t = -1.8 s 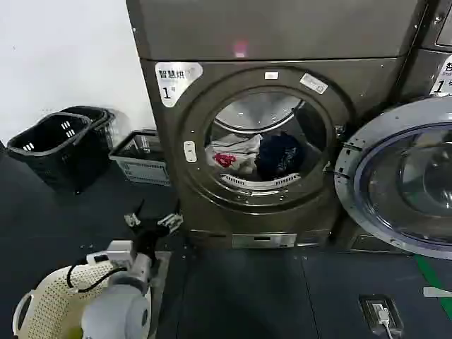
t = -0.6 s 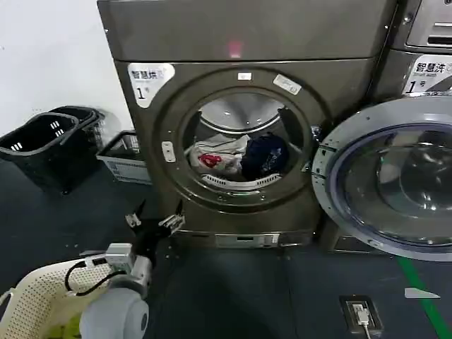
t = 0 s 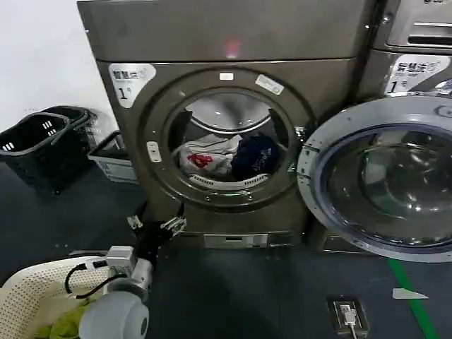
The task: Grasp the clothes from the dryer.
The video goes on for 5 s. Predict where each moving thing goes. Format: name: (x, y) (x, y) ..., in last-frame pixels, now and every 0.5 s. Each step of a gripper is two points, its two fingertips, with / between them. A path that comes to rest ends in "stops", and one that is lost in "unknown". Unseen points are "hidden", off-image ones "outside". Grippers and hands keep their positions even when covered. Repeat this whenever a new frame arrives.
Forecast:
white garment with red print: (208, 156) (199, 156) (189, 156) (187, 156) (187, 156) (185, 160) (184, 167) (182, 176) (179, 186) (176, 196) (172, 207)

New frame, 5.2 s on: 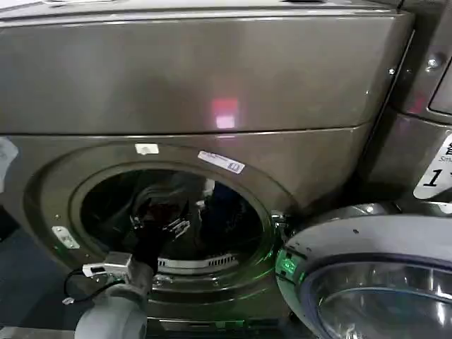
white garment with red print: (171, 212) (171, 212) (171, 212) (171, 212) (171, 212) (171, 212) (171, 212) (171, 212) (173, 211) (180, 208) (189, 200)
black two-finger gripper: (149, 200)/(188, 201) (153, 179)/(189, 180) (157, 177)/(192, 178) (158, 180)/(191, 181) (155, 190)/(187, 189) (159, 197)/(188, 196) (164, 200)/(183, 199) (171, 199)/(176, 199) (174, 194)/(179, 194) (182, 181)/(187, 181) (190, 168)/(195, 169)

